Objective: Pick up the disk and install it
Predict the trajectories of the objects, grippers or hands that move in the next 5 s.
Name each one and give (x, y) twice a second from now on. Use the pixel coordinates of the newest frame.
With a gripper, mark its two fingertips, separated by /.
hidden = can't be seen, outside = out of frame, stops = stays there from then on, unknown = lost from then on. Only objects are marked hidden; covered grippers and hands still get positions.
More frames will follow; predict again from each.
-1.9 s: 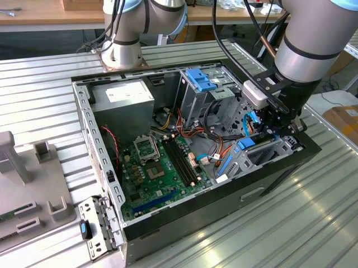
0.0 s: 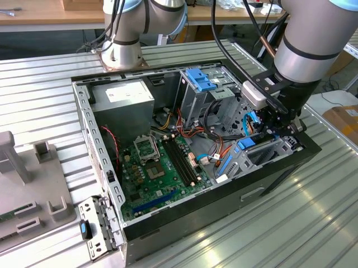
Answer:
gripper: (264, 131)/(266, 133) (263, 132)/(265, 134) (263, 133)/(265, 135) (263, 133)/(264, 135) (262, 133)/(264, 135) (262, 131)/(266, 136) (266, 125)/(270, 130) (270, 119)/(275, 124) (273, 115)/(278, 120) stops

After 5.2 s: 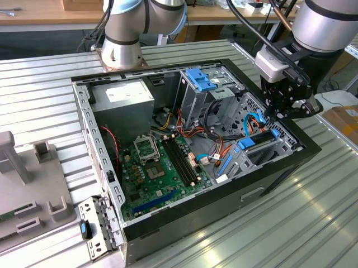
gripper: (270, 114)/(274, 119) (268, 115)/(273, 120) (266, 116)/(271, 121) (265, 117)/(269, 121) (267, 115)/(271, 120) (267, 115)/(271, 120) (267, 115)/(271, 120) (267, 115)/(271, 120) (266, 119)/(270, 124) (265, 119)/(270, 124) (264, 117)/(272, 126)

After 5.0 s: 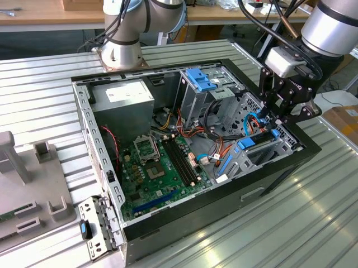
gripper: (264, 117)/(272, 126) (262, 119)/(271, 128) (262, 120)/(270, 129) (265, 123)/(267, 126) (265, 123)/(267, 126) (265, 124)/(267, 126) stops

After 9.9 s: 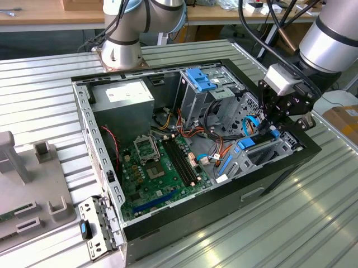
gripper: (264, 129)/(266, 131) (264, 130)/(265, 132) (263, 130)/(265, 133) (262, 132)/(264, 134) (260, 132)/(264, 136) (259, 130)/(265, 137) (261, 128)/(267, 135) (265, 123)/(271, 130) (268, 118)/(275, 125) (266, 116)/(273, 123) (261, 112)/(267, 119)

